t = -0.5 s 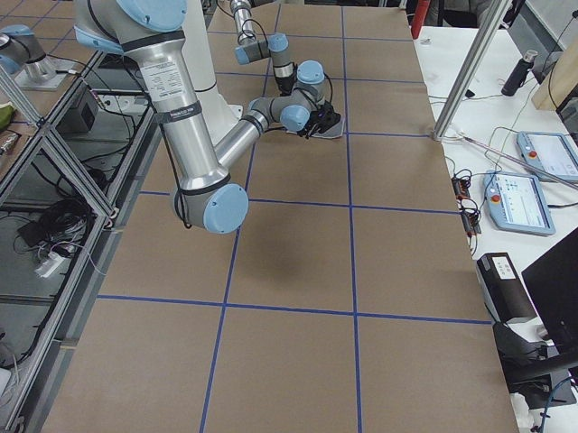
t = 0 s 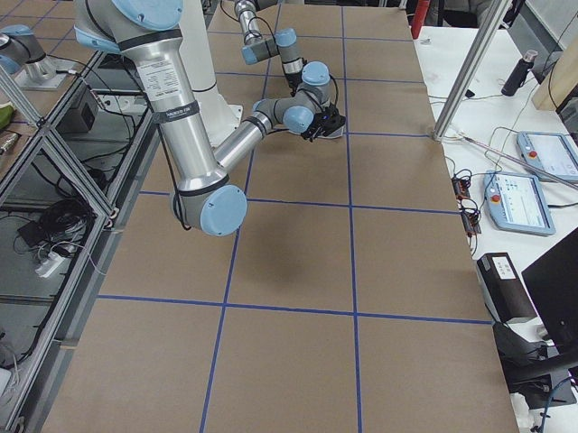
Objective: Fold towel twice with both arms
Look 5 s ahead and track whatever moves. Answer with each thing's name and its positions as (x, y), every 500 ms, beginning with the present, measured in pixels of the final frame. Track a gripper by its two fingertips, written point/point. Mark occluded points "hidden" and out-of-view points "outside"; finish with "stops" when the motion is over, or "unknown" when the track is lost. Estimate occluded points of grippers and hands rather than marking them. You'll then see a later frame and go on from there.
grey and pink towel: (328, 128) (333, 129) (338, 130) (341, 131) (345, 131) stops
robot's left gripper: (304, 114)/(304, 114) (336, 114)/(336, 114) (344, 116)/(344, 116) (346, 116)/(346, 116) (349, 116)/(349, 116) (353, 122)/(353, 122) (355, 125)/(355, 125) (357, 126)/(365, 127) (360, 117)/(375, 117) (351, 105)/(365, 105) (348, 82)/(360, 83)
robot's right gripper: (330, 127)/(311, 140) (333, 131)/(314, 144) (333, 133)/(314, 145) (333, 132)/(314, 145) (332, 133)/(314, 145) (332, 134)/(313, 146) (331, 135)/(313, 147) (331, 139)/(313, 151) (333, 141)/(315, 154) (343, 133)/(326, 146) (344, 127)/(328, 141)

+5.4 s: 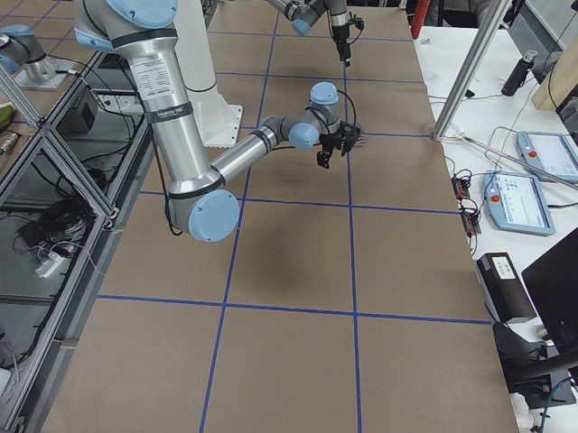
robot's left gripper: (342, 62)/(346, 67) (337, 28)/(334, 36) (331, 9)/(326, 17) outside/(320, 7) outside/(318, 3) stops
robot's right gripper: (338, 150)/(327, 167) (336, 188)/(331, 210) (335, 239)/(332, 266) (328, 259)/(327, 288) (324, 255)/(323, 284) (319, 249)/(320, 277) (323, 249)/(323, 278) (317, 259)/(318, 288) (319, 258)/(321, 287) (317, 259)/(318, 289) (315, 261)/(315, 291)

